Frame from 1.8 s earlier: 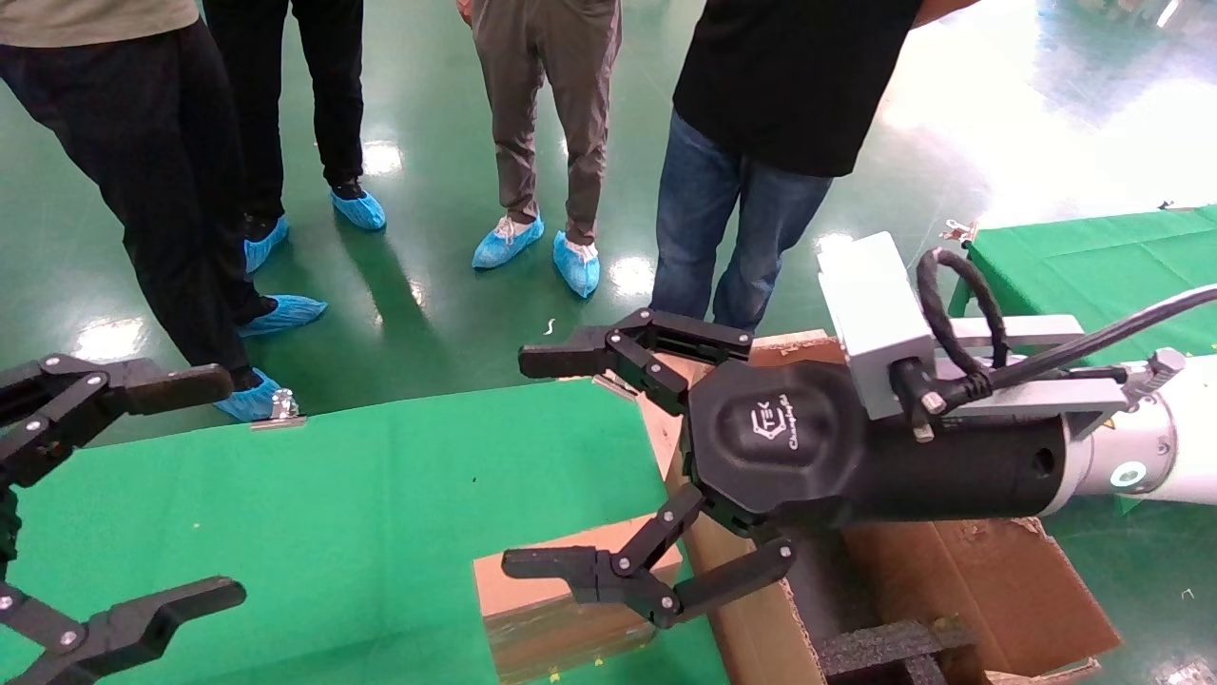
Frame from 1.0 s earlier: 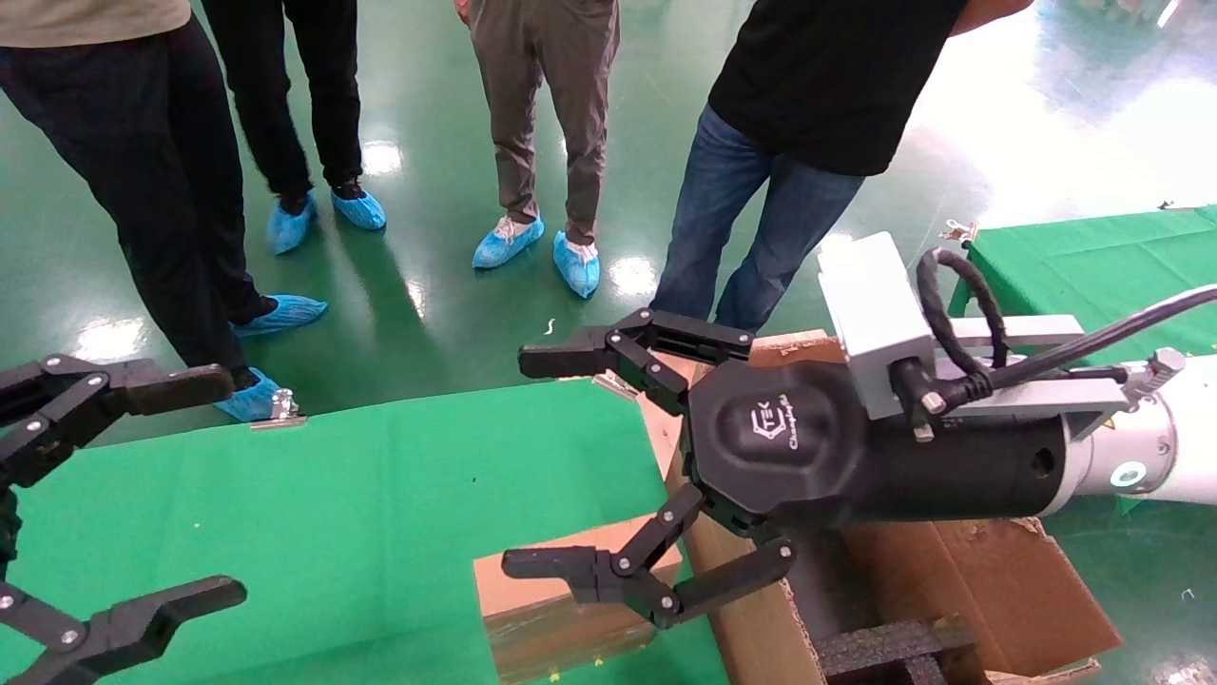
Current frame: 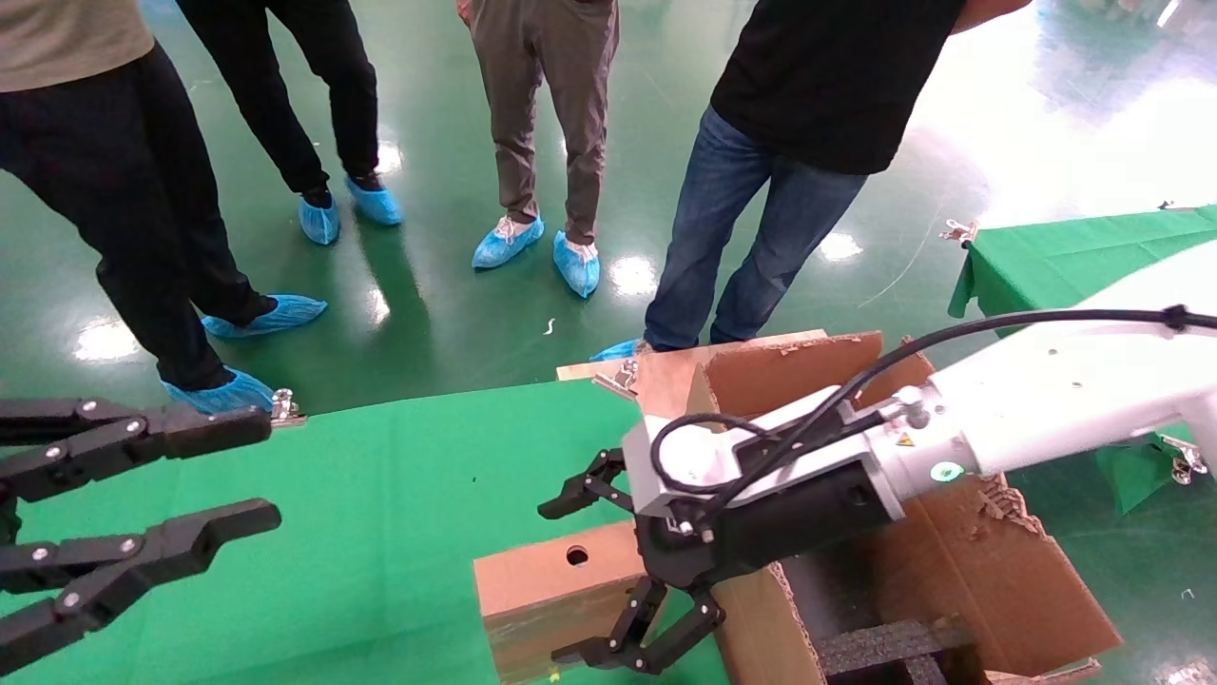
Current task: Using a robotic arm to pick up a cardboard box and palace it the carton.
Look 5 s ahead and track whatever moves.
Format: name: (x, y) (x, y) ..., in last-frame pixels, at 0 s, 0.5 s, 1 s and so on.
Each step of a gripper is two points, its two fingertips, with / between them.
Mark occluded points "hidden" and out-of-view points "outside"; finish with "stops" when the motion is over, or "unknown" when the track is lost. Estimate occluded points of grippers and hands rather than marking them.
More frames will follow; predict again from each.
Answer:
small brown cardboard box: (574, 599) (574, 599) (574, 599) (574, 599) (574, 608) (574, 613) (568, 531) (593, 397) (651, 330) (805, 344) (904, 405)
robot's left gripper: (132, 551)/(123, 453) (141, 513)/(138, 482) (141, 501)/(140, 492) (141, 505)/(139, 488) (137, 534)/(130, 464) (115, 582)/(104, 434) (97, 608)/(85, 421) stops
robot's right gripper: (559, 648)/(545, 535) (588, 637)/(563, 542) (612, 627)/(574, 543) (613, 629)/(574, 547) (606, 624)/(574, 556) (594, 610)/(578, 575) (584, 548)/(575, 528) (605, 369)/(598, 349) (653, 314)/(647, 295) (816, 317)/(812, 300) (932, 381)/(929, 365)

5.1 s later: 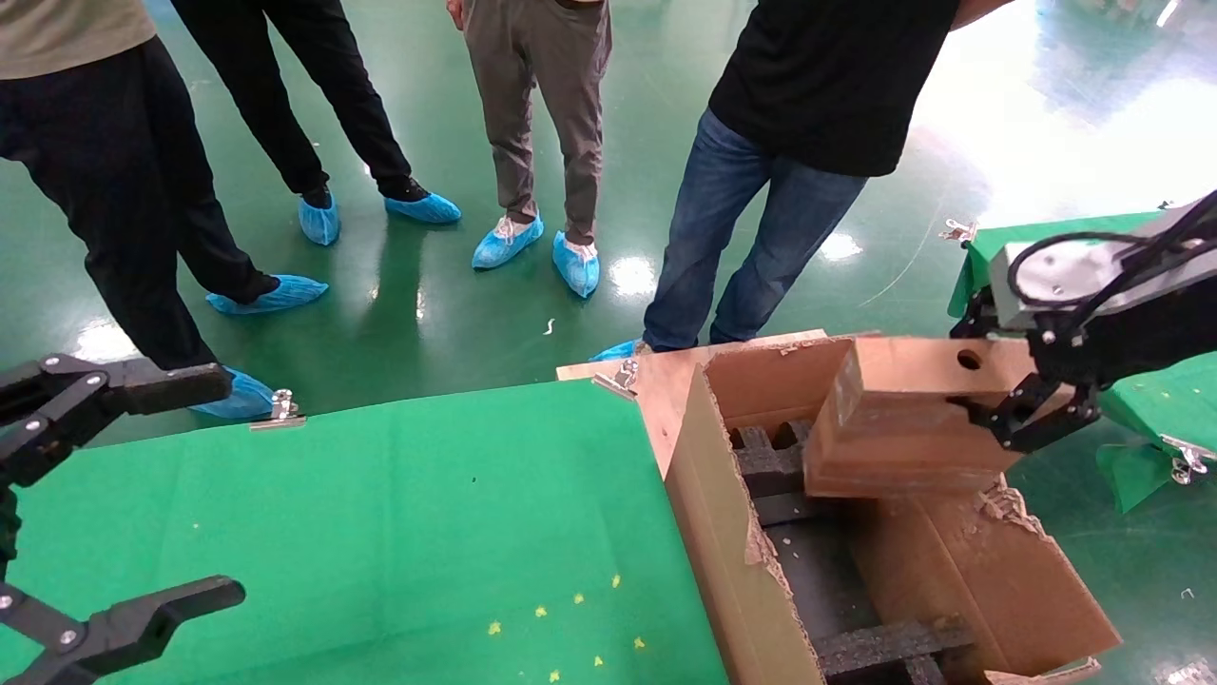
small brown cardboard box: (918, 419) (911, 419) (943, 439) (963, 449) (953, 452) (960, 458) (973, 468) (972, 485) (958, 500) (941, 516) (926, 529)
robot's right gripper: (935, 389)/(933, 373) (927, 403)/(926, 387) (935, 427)/(940, 415) (955, 426)/(966, 419) (948, 424)/(960, 418) (967, 429)/(980, 425) (979, 443)/(992, 439) (979, 464)/(993, 461) (966, 480)/(979, 476) (946, 500)/(958, 496) (928, 520)/(939, 516)

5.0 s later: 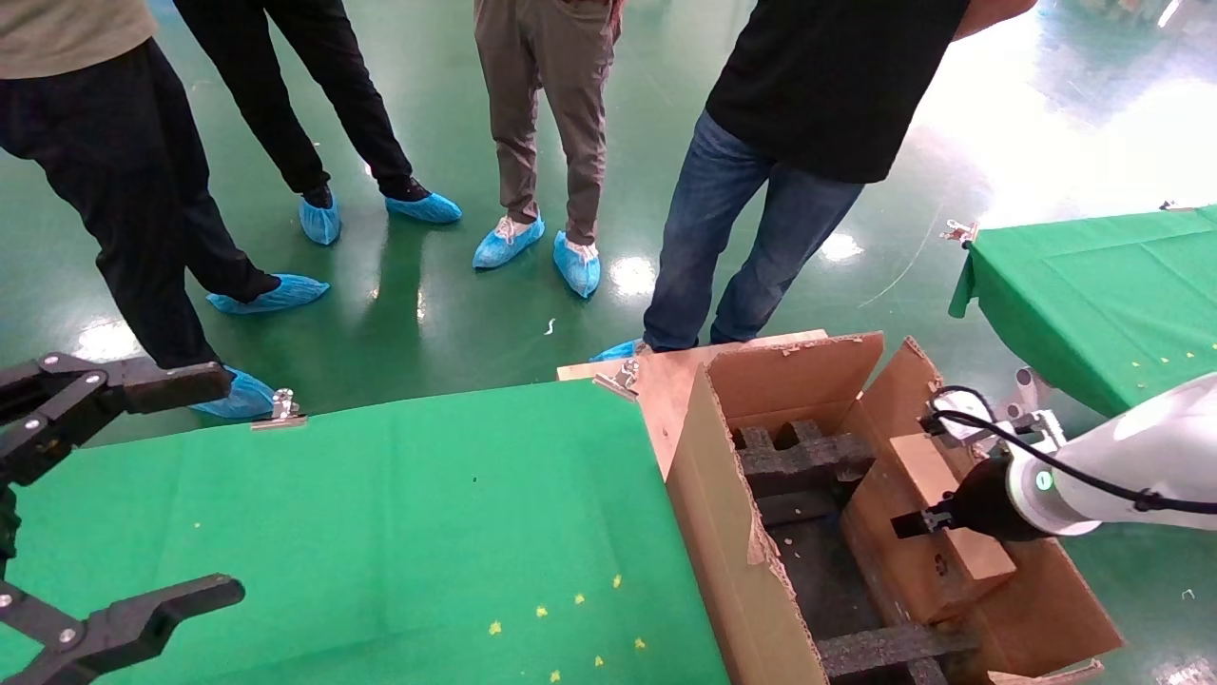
small brown cardboard box: (926, 529) (913, 537) (907, 541) (905, 541) (902, 543) (889, 553) (880, 559) stops
robot's right gripper: (928, 520)/(939, 516) (909, 535)/(920, 532) (902, 538)/(912, 535) (899, 538)/(912, 533) (890, 530)/(921, 519) (855, 438)/(909, 420) (782, 305)/(848, 291) (754, 277)/(821, 269) (707, 321)/(769, 303) (615, 396)/(666, 357) (539, 466)/(576, 394)

